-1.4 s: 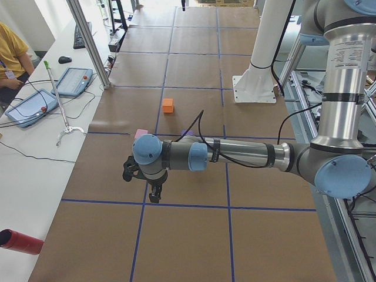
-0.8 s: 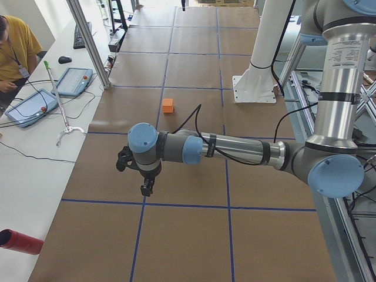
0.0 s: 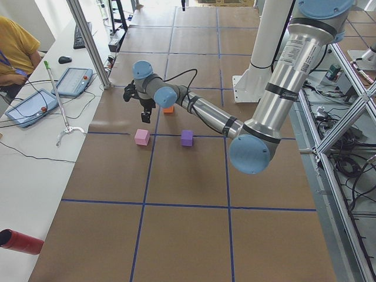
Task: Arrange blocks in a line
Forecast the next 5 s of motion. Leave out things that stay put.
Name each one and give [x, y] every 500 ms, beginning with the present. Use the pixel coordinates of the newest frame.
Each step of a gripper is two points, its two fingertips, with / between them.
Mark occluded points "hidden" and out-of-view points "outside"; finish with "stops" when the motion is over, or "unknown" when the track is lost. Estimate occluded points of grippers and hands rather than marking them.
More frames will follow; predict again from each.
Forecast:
orange block: [168, 106] [168, 106] [168, 106] [168, 106] [168, 105] [165, 119] [163, 131] [162, 137] hidden hidden hidden
left black gripper: [146, 123]/[147, 119] [153, 118]/[154, 114] [161, 114]/[161, 109] [168, 109]/[169, 104] [168, 109]/[169, 104] [165, 124]/[166, 118] [162, 136]/[163, 130] [162, 141]/[162, 135] [153, 159]/[154, 152] [144, 177]/[146, 170] [135, 194]/[137, 187]

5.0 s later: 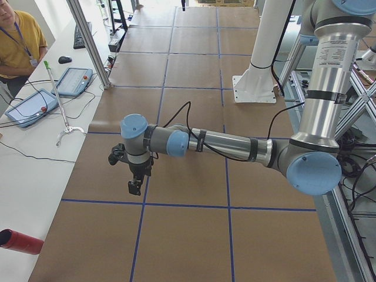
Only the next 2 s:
left black gripper: [135, 195]/[137, 188] [138, 199]/[141, 192] [142, 202]/[145, 196] stops

